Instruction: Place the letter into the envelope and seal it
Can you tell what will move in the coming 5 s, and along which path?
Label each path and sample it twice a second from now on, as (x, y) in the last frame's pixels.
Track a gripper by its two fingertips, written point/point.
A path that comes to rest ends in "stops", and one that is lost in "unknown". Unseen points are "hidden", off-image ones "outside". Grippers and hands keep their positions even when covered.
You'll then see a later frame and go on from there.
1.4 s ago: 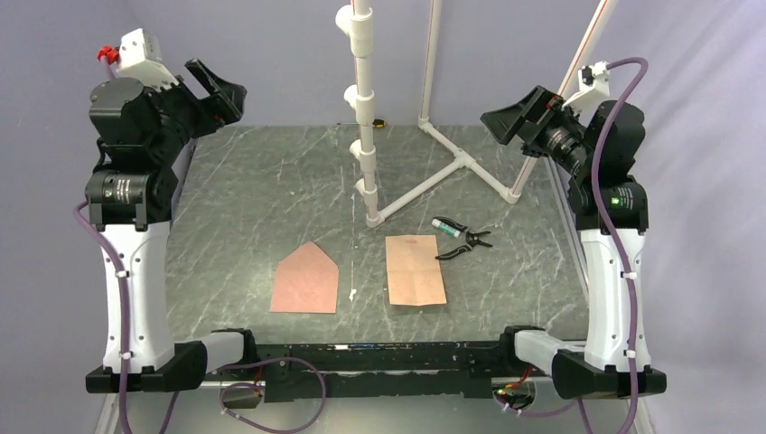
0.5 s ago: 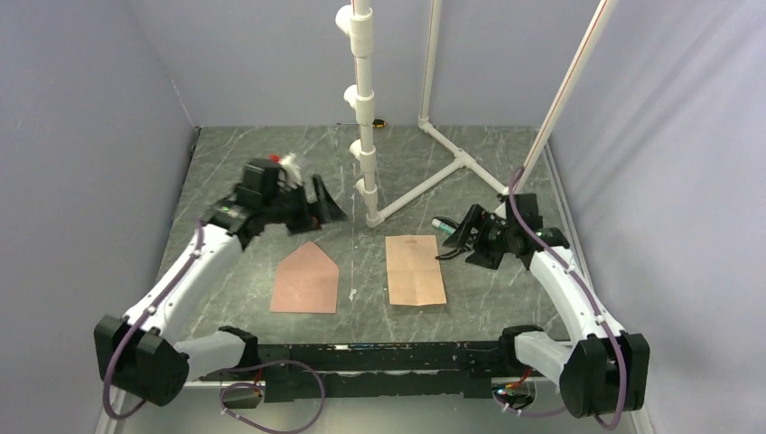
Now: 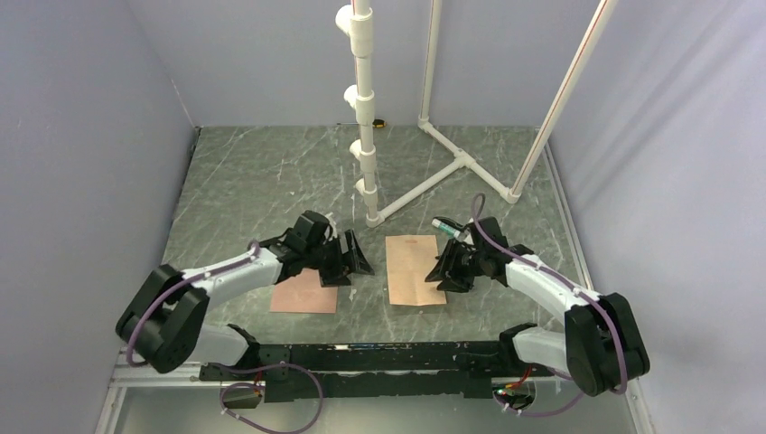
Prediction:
tan paper letter: (414, 270) (410, 268) (406, 267) (403, 256) (411, 233) (400, 229) (390, 224) (390, 220) (389, 206) (396, 189) (395, 185)
robot's left gripper: (351, 282)/(373, 272) (377, 281)/(393, 271) (394, 277)/(394, 277) (387, 260)/(387, 260) (394, 232)/(394, 232) (378, 215)/(378, 215) (371, 202)/(371, 202) (372, 197)/(372, 197) (367, 185)/(367, 185) (358, 186)/(364, 189) (330, 171)/(342, 184)
robot's right gripper: (427, 279)/(438, 286) (426, 288)/(435, 293) (422, 288)/(431, 294) (415, 248)/(435, 260) (427, 204)/(438, 205) (433, 201)/(438, 192) (418, 220)/(419, 205) (418, 202)/(429, 190) (409, 201)/(416, 197) (418, 184)/(418, 184) (419, 177)/(419, 177)

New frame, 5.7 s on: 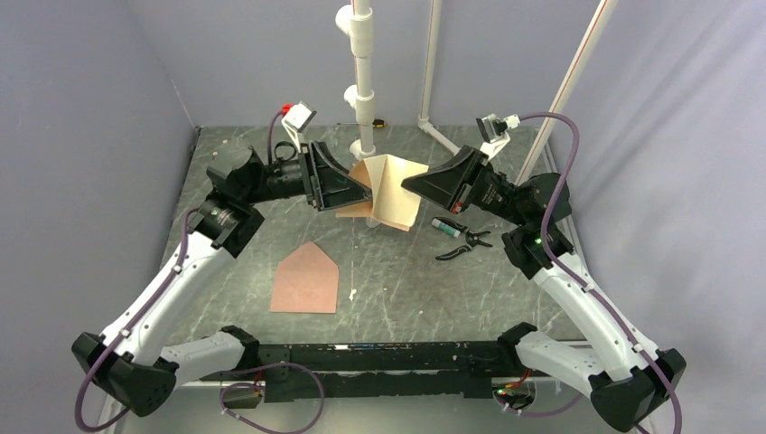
tan paper letter: (387, 192) (385, 196) (383, 200) (387, 197) (384, 196) (380, 197) (376, 199) (373, 195) (382, 199) (396, 223) (399, 244)
robot's left gripper: (373, 187)/(375, 192) (318, 166)/(335, 173) (370, 183)/(376, 188) (375, 191)/(372, 197) (353, 183)/(357, 191) (371, 187)/(373, 191) (370, 194)/(370, 194) (365, 186)/(365, 186) (347, 194)/(362, 191) (263, 293)/(292, 272) (260, 284)/(283, 262)
robot's right gripper: (403, 180)/(403, 180) (408, 181)/(408, 181) (391, 189)/(391, 188) (385, 188)/(385, 187) (390, 181)/(390, 181) (382, 189)/(382, 189) (383, 190)/(382, 186) (387, 199)/(385, 189) (381, 191)/(381, 191) (403, 235)/(403, 235) (401, 244)/(401, 244)

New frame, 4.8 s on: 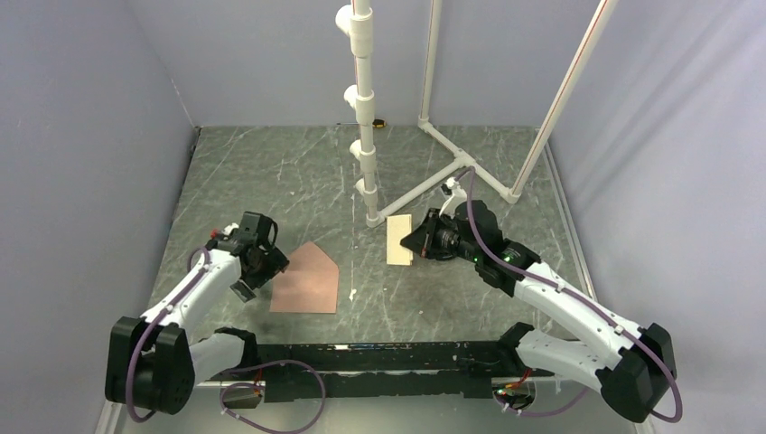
tan paper letter: (400, 240) (397, 251) (389, 264) (361, 272) (335, 277) (332, 277) (331, 279) (330, 281) (325, 284) stops
pink envelope: (305, 282) (311, 284) (314, 287) (311, 287) (311, 288) (310, 289) (315, 288) (320, 287) stops
robot's left gripper: (254, 294)/(280, 271) (280, 267)/(299, 250) (311, 265)/(327, 255) (283, 259)/(306, 245) (266, 304)/(288, 283) (274, 308)/(290, 292) (292, 307)/(303, 296) stops
robot's right gripper: (402, 241)/(403, 241) (402, 246)/(402, 246) (394, 265)/(394, 265) (372, 274)/(373, 274) (332, 278)/(333, 278) (334, 272)/(334, 272) (348, 285)/(348, 285) (337, 285)/(338, 285) (323, 289)/(324, 289) (329, 284)/(344, 283) (325, 287)/(334, 286)

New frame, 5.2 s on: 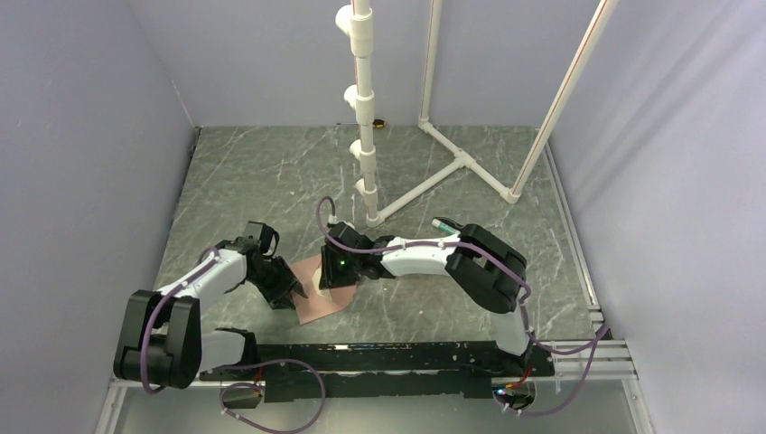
green and white glue stick: (445, 228) (445, 228) (445, 228) hidden (445, 229) (444, 230) (441, 224) (424, 198) (398, 186) (386, 188) (378, 193)
small translucent glue cap: (436, 223) (436, 223) (436, 223) hidden (436, 223) hidden (438, 211) (426, 183) (402, 170) (390, 172) (383, 180)
robot's left gripper: (294, 306)/(305, 296) (298, 305)/(309, 295) (287, 296)/(307, 279) (281, 273)/(307, 254) (285, 254)/(311, 237) (285, 253)/(312, 237) (289, 248)/(315, 232) (328, 217)/(344, 210) (381, 189)/(389, 193) (394, 198)/(396, 201) (385, 208)/(387, 211)
robot's right gripper: (320, 288)/(328, 287) (315, 289)/(322, 288) (346, 263)/(359, 262) (445, 232)/(465, 235) (437, 225)/(452, 222) (437, 233)/(449, 230) (441, 230)/(446, 229) (423, 191)/(426, 191) (387, 185)/(388, 184) (384, 179)/(384, 178) (381, 169)/(392, 166)

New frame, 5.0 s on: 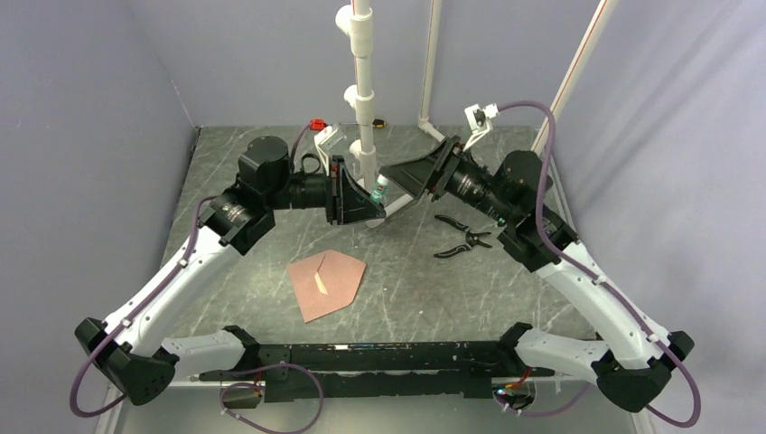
green and white glue stick: (378, 193) (375, 212) (374, 214) (374, 215) (371, 217) (369, 218) (368, 219) (368, 218) (369, 217) (368, 211) (376, 193)
small translucent glue cap: (383, 180) (382, 204) (382, 206) (383, 206) hidden hidden hidden hidden (437, 237) stops
robot's left gripper: (384, 209)/(386, 212) (374, 228)/(375, 232) (372, 227)/(373, 232) (375, 227)/(375, 233) (362, 261)/(362, 266) (361, 247)/(362, 252) (366, 231)/(368, 235) (367, 231)/(369, 235) (365, 230)/(367, 234) (366, 225)/(368, 229) (377, 205)/(379, 209)
robot's right gripper: (381, 168)/(393, 165) (375, 195)/(384, 192) (376, 204)/(378, 203) (390, 210)/(391, 208) (411, 196)/(412, 192) (424, 193)/(429, 193) (437, 239)/(443, 239) (434, 241)/(440, 241) (433, 239)/(442, 239) (429, 230)/(448, 231) (419, 203)/(440, 205)

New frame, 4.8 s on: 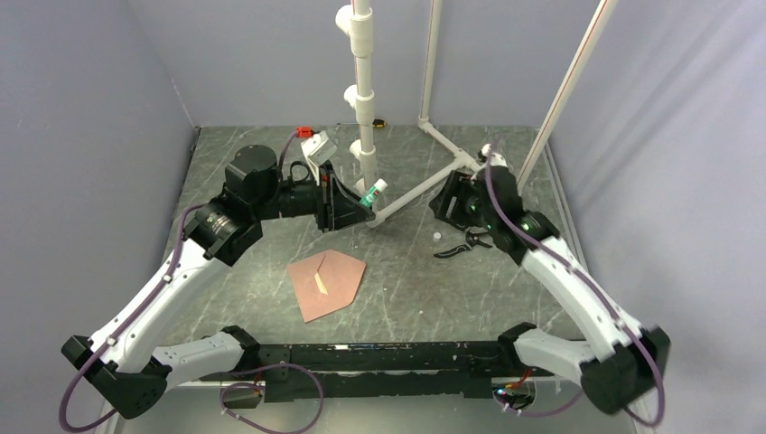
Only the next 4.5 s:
green and white glue stick: (372, 194) (384, 192) (382, 194) (379, 200) (379, 202) (379, 204) (377, 199) (371, 183) (367, 172) (367, 171)
robot's left gripper: (373, 210)/(375, 214) (386, 209)/(387, 212) (385, 211)/(386, 214) (377, 206)/(379, 224) (382, 209)/(383, 214) (385, 210)/(385, 211) (385, 208)/(385, 211) (376, 193)/(379, 196) (373, 175)/(375, 177) (374, 177)/(376, 179)
robot's right gripper: (431, 203)/(454, 208) (388, 200)/(395, 186) (378, 185)/(379, 181) (377, 185)/(378, 182) (371, 198)/(372, 195) (373, 195)/(373, 192) (371, 191)/(372, 188) (378, 205)/(386, 188) (362, 200)/(367, 192) (362, 198)/(364, 188)

